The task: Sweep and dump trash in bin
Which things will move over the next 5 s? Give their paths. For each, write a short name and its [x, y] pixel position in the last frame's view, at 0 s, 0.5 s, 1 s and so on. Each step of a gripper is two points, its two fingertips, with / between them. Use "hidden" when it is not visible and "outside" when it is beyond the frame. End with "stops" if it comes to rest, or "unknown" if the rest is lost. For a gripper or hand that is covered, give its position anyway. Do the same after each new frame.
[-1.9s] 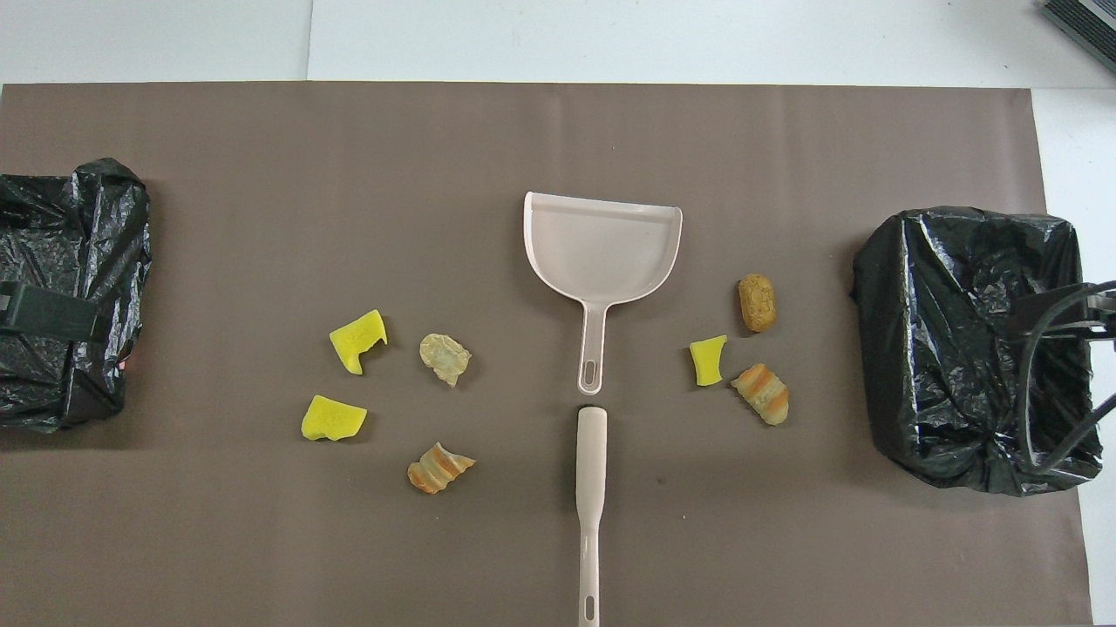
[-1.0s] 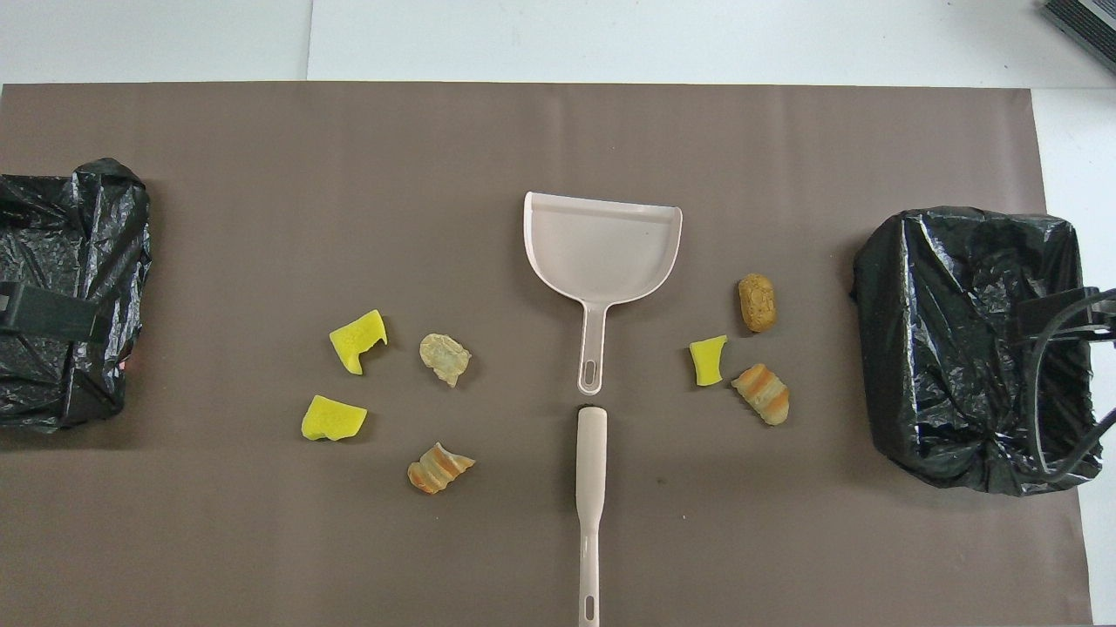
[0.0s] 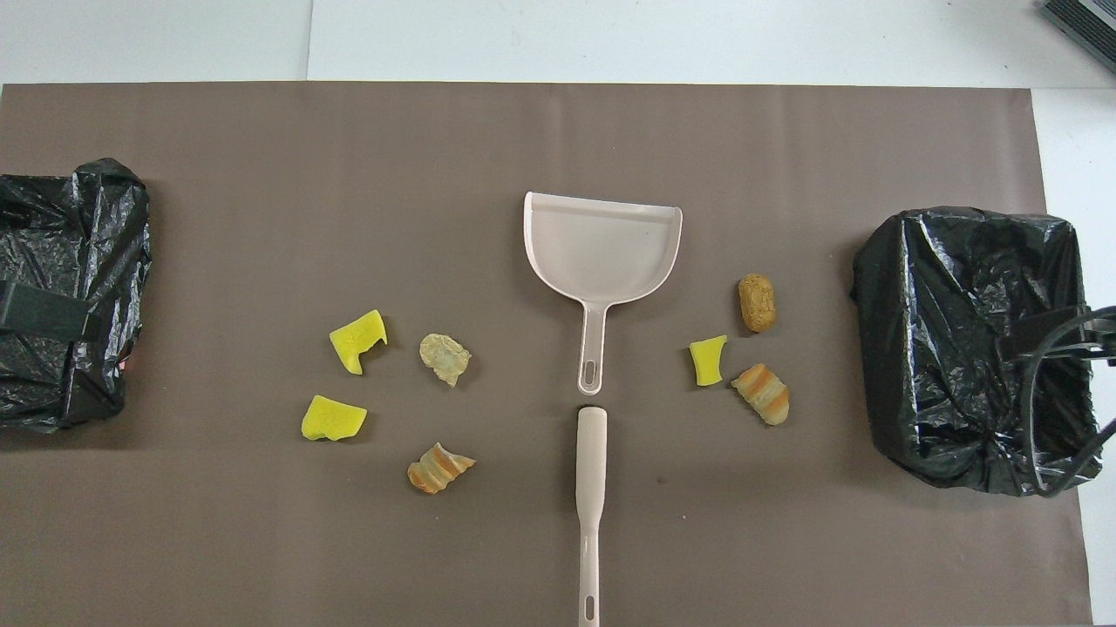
beige dustpan: [600, 268] [600, 268] [600, 268] [600, 268] [600, 268] [600, 268] [600, 268] [600, 268] [601, 267] [602, 268] [618, 247]
beige hand brush: [591, 516] [591, 516] [591, 516] [591, 516] [591, 516] [591, 516] [591, 516] [588, 518] [572, 516] [543, 511] [490, 476]
robot's left gripper: [87, 328]/outside [136, 349]/[30, 331] [326, 439]/[232, 413] [517, 497]/[433, 482] [603, 545]/[530, 533] [623, 564]/[556, 551] [613, 562]/[564, 552] [605, 575]/[566, 566] [579, 573]/[560, 569] [536, 564]/[517, 562] [453, 482]/[434, 484]
robot's right gripper: [1108, 351]/[1010, 347] [1110, 360]/[1012, 356] outside/[1027, 364] [998, 331]/[908, 324] [833, 280]/[756, 264] [678, 289]/[609, 272] [623, 332]/[560, 322] [624, 345]/[560, 336] [611, 345]/[569, 339] [605, 341]/[584, 340] [678, 319]/[655, 322]

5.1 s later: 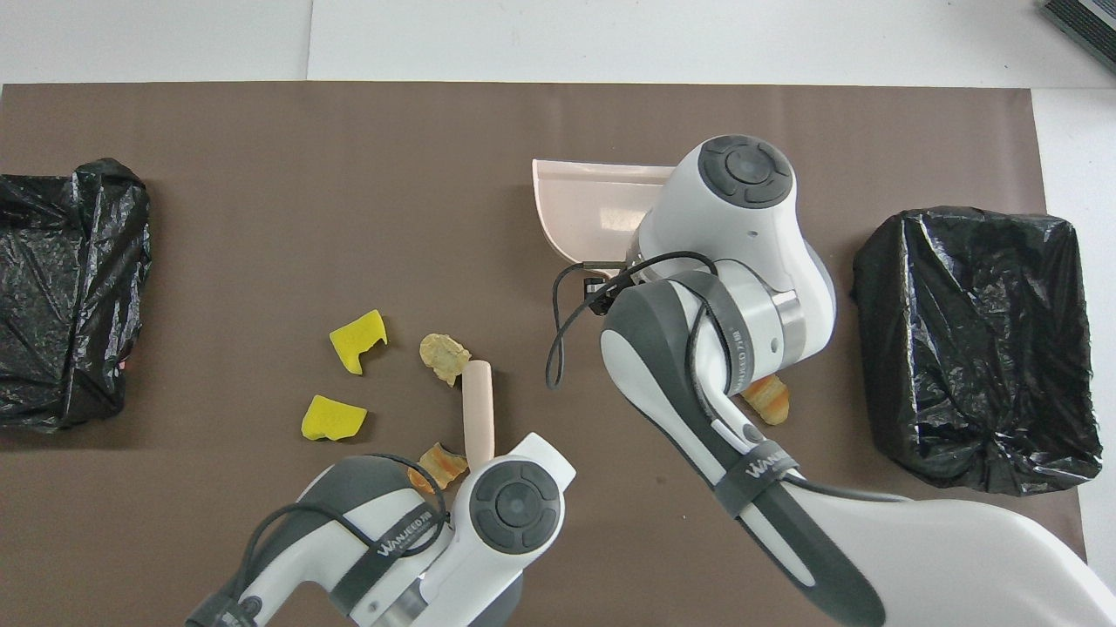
beige dustpan: [621, 244] [619, 288] [597, 367] [575, 393] [563, 394] [548, 389] [538, 394] stops
beige hand brush: [481, 470] [390, 379] [420, 451] [427, 531] [390, 509] [301, 435] [230, 402] [279, 415] [384, 405] [414, 392] [431, 373]
notched yellow sponge piece: [357, 340] hidden [328, 341] [328, 341] [328, 341] [328, 341] [328, 341] [352, 332] [417, 306] [447, 283] [470, 259]
yellow sponge piece: [333, 418] hidden [333, 418] [333, 418] [330, 417] [318, 413] [312, 411] [340, 415] [413, 426] [424, 439] [432, 450]
pale bread piece: [445, 359] [364, 299] [377, 312] [377, 308] [377, 307] [377, 307] [377, 307] [390, 297] [423, 271] [431, 264] [438, 258]
striped croissant piece: [439, 467] [424, 470] hidden [417, 466] [401, 452] [378, 418] [366, 401] [392, 405] [462, 415] [491, 421] [516, 425]
robot's left gripper: [441, 470]/[422, 473] [406, 447]/[384, 450] [440, 579]/[420, 574] [409, 598]/[390, 594] [383, 503]/[363, 502] [352, 480]/[331, 481] [224, 454]/[201, 459] [295, 465]/[275, 470] [414, 465]/[395, 466] [487, 494]/[468, 492] [424, 434]/[405, 430]
robot's right gripper: [692, 324]/[669, 329] [702, 389]/[686, 407] [681, 429]/[671, 450] [672, 431]/[663, 451] [646, 421]/[638, 442] [638, 411]/[628, 432] [642, 426]/[634, 447] [629, 425]/[621, 446] stops

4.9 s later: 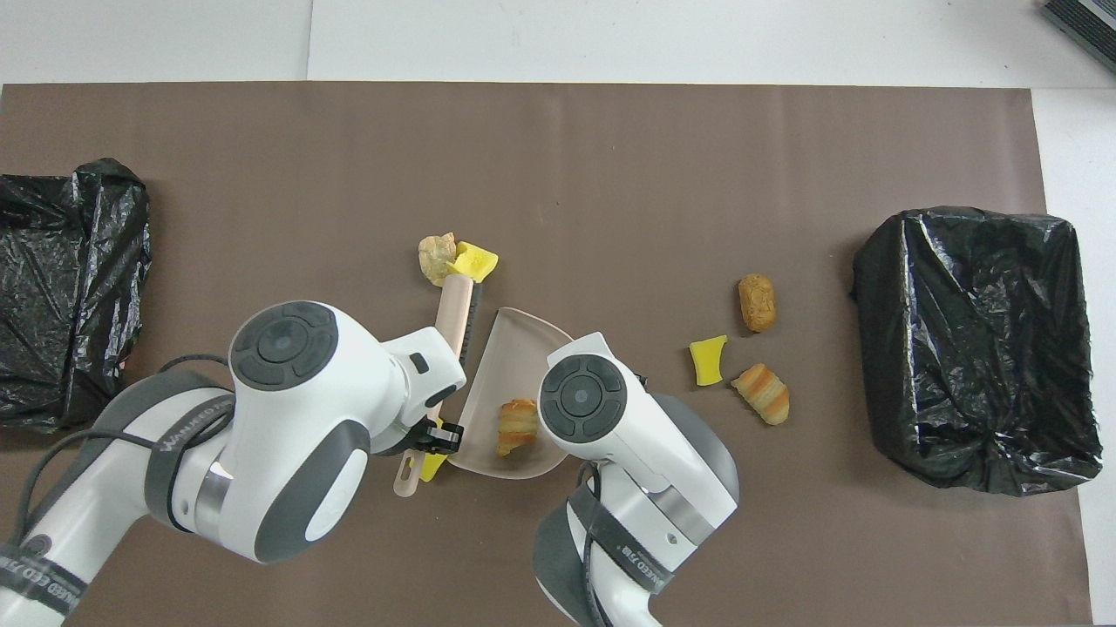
beige hand brush: [439, 381] [382, 319] [338, 279] [328, 243] [352, 221] [385, 245] [412, 344] [429, 349] [443, 321] [490, 239] [504, 272]
notched yellow sponge piece: [473, 263] [458, 238] [438, 222] [427, 218] [437, 218] [465, 224] [504, 260] [531, 266] stops
pale bread piece: [438, 258] [440, 259] [441, 260] [441, 260] [447, 262] [462, 273] [483, 354] [484, 382] [483, 385] [483, 395] [483, 395]
robot's left gripper: [438, 445]/[419, 442] [366, 384]/[350, 375] [295, 334]/[281, 322] [278, 294]/[265, 282] [309, 267]/[297, 255] [347, 309]/[338, 294] [359, 403]/[352, 386] [375, 420]/[362, 404] [422, 328]/[410, 313] [448, 283]/[437, 268] [466, 303]/[459, 287]
robot's right gripper: [629, 422]/[621, 443] [629, 422]/[621, 443] [628, 423]/[620, 443] [627, 422]/[619, 443] [626, 419]/[619, 440] [626, 419]/[619, 440] [626, 419]/[619, 440] [626, 417]/[619, 438] [627, 399]/[625, 421] stops

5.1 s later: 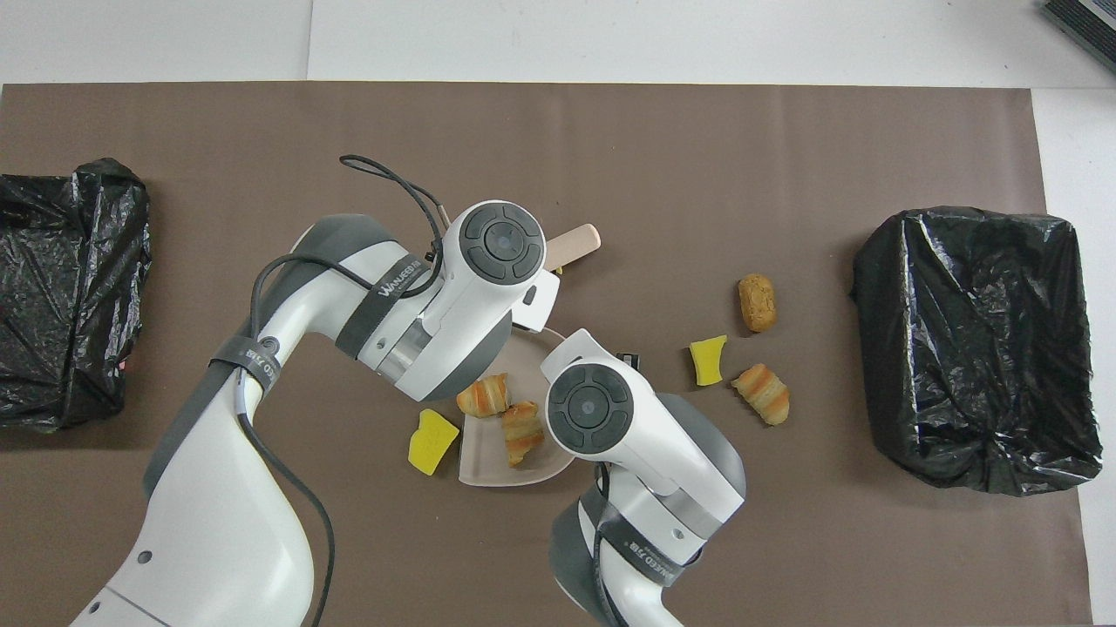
beige hand brush: [507, 282] [399, 318] [364, 349] [348, 380] [349, 421] [342, 456] [328, 471] [407, 467] [469, 451] [496, 471] [506, 531]
notched yellow sponge piece: [537, 272] [424, 335] [397, 355] [383, 378] [391, 407] [388, 438] [374, 445] [432, 438] [498, 421] [526, 431] [534, 462]
yellow sponge piece: [432, 441] [432, 441] [432, 441] [432, 441] [432, 441] [432, 441] [432, 441] [457, 430] [515, 413] [540, 414] [550, 424]
pale bread piece: [483, 395] [483, 395] [483, 395] [488, 400] [493, 404] [493, 404] [493, 404] [507, 400] hidden hidden [563, 369]
striped croissant piece: [521, 432] [521, 432] [521, 432] [527, 436] [532, 440] [532, 441] [532, 441] [535, 442] [548, 439] [565, 442] [570, 444]
robot's left gripper: [455, 306]/[448, 290] [339, 356]/[331, 339] [316, 405]/[301, 391] [319, 458]/[301, 451] [344, 486]/[328, 485] [343, 514]/[328, 513] [364, 524]/[348, 526] [470, 520]/[454, 525] [513, 504]/[497, 509] [529, 517]/[512, 522] [544, 596]/[526, 602]

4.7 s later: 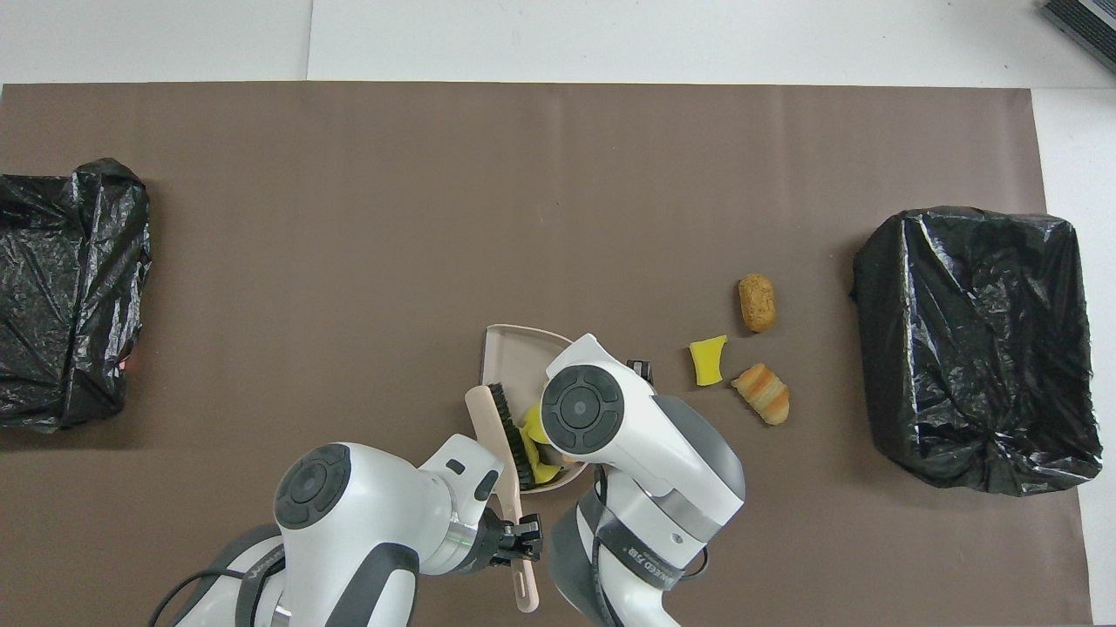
beige dustpan: [542, 411] [542, 411] [544, 409] [553, 392] [570, 377] [671, 344] [865, 311] [1036, 310] [1114, 329] [1111, 340] [1109, 345]
beige hand brush: [504, 493] [507, 560] [479, 591] [482, 604] [491, 607] [513, 593] [532, 582] [537, 581] [544, 575] stops
notched yellow sponge piece: [537, 455] [532, 468] [520, 467] [524, 450] [537, 437] [633, 407] [824, 376] [1000, 377] [1080, 397] [1070, 397] [996, 395]
yellow sponge piece: [548, 423] [553, 425] [553, 427] [561, 410] [577, 397] [679, 366] [876, 337] [1046, 338] [1110, 350] [1092, 346] [1016, 346]
pale bread piece: hidden [563, 369] [563, 369] [574, 358] [591, 346] [693, 312] [890, 281] [1034, 277] hidden [1062, 298] [1000, 302]
striped croissant piece: [570, 444] [570, 444] [569, 448] [576, 434] [592, 420] [694, 394] [887, 371] [1027, 367] hidden [1107, 380] [1039, 389]
robot's left gripper: [537, 552]/[519, 557] outside outside outside outside outside outside outside [555, 624]/[494, 623] [487, 477]/[410, 473] [316, 395]/[217, 381]
robot's right gripper: [644, 405]/[643, 427] [644, 406]/[643, 427] [644, 406]/[643, 428] [648, 403]/[645, 425] [694, 385]/[690, 407] [803, 361]/[798, 385] [1002, 341]/[996, 367] outside outside outside outside

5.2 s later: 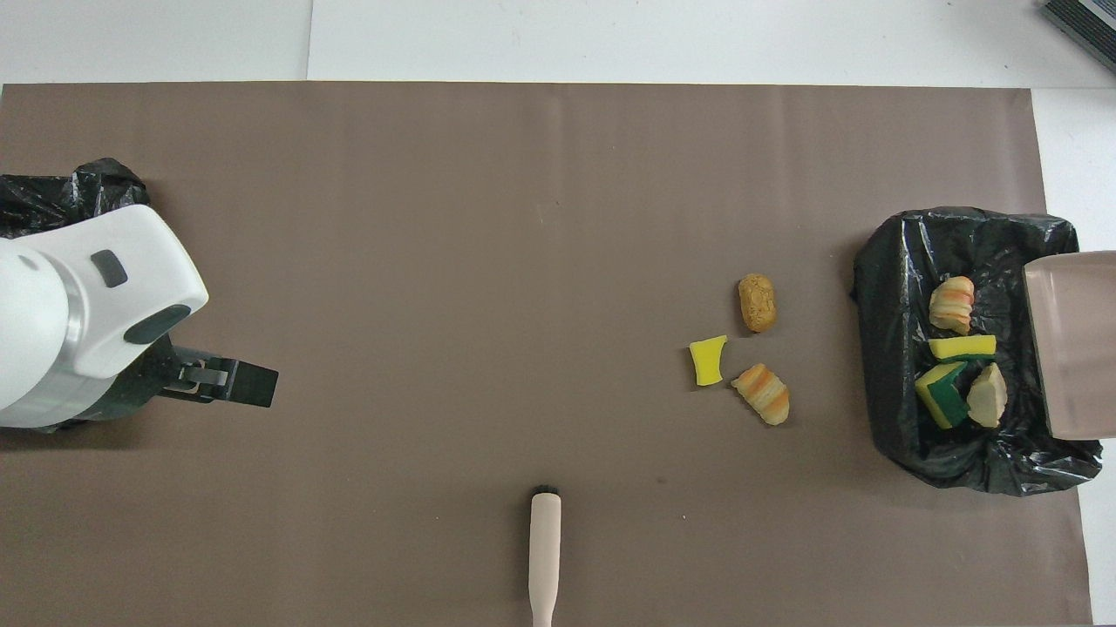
beige dustpan: [1109, 345] [1114, 341] [992, 290] [771, 244] [633, 259] [569, 258] [549, 267] stops
robot's left gripper: [259, 387]/[155, 372] [160, 370]/[54, 355] [125, 345]/[18, 328] [122, 344]/[15, 328] [120, 342]/[14, 326] [108, 331]/[2, 318] [108, 330]/[2, 316] [116, 330]/[10, 315] [142, 325]/[36, 306] [305, 288]/[212, 268] [459, 300]/[383, 280]
robot's right gripper: outside outside outside [849, 328]/[827, 343] [633, 344]/[610, 346] [566, 341]/[545, 338] [556, 346]/[535, 345] [585, 339]/[524, 337] [605, 427]/[529, 427] [595, 594]/[518, 591] outside

